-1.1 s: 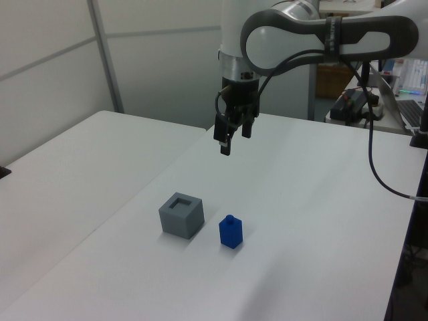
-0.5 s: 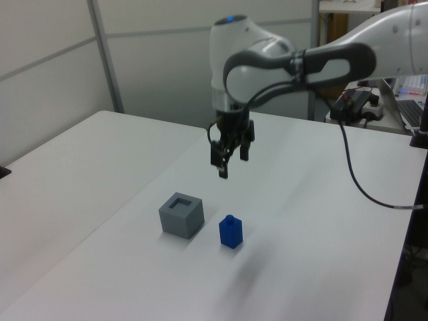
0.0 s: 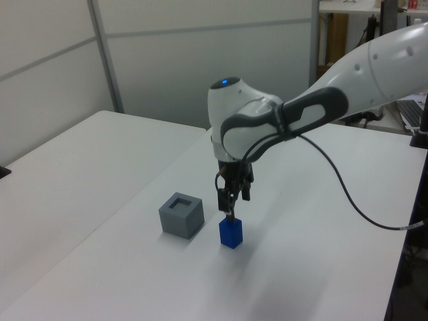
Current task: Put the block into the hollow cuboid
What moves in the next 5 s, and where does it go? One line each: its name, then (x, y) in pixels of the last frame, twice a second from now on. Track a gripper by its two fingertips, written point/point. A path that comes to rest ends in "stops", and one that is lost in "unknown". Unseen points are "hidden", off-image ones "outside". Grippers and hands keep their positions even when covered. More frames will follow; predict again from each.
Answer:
blue block with knob: (231, 232) (231, 232) (228, 225) (210, 199) (190, 190) (181, 193) (181, 195) stops
gripper: (246, 200)/(232, 219) (241, 216)/(226, 234) (235, 220)/(226, 231) (211, 183)/(203, 193) (192, 180)/(184, 189) (187, 183)/(178, 192) (184, 184)/(175, 192) (188, 186)/(179, 195) (191, 183)/(177, 196) (219, 148)/(199, 164) (240, 141)/(221, 157)

